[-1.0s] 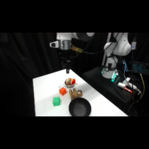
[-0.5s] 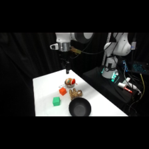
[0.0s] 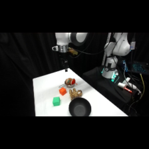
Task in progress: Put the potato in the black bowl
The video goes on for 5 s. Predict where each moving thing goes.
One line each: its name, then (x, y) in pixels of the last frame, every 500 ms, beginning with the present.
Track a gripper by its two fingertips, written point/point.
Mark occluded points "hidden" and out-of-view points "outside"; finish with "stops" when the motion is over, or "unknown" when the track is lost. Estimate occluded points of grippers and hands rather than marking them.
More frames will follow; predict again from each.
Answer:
plush potato with red hat: (70, 82) (70, 82) (70, 82) (70, 82) (70, 82) (69, 80) (69, 75) (70, 75) (74, 83) (78, 92) (80, 101)
gripper: (64, 67)/(66, 71) (66, 70)/(67, 74) (67, 75)/(68, 79) (69, 78)/(70, 82) (69, 80)/(69, 82) (69, 79)/(69, 80) (69, 74)/(69, 74) (69, 73)/(69, 74) (73, 81)/(74, 82) (77, 90)/(78, 91) (78, 98)/(81, 100)

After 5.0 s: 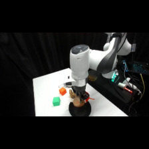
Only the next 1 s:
plush potato with red hat: (80, 101) (78, 106) (79, 105)
gripper: (78, 98)/(81, 100) (74, 96)/(82, 102) (70, 89)/(79, 96)

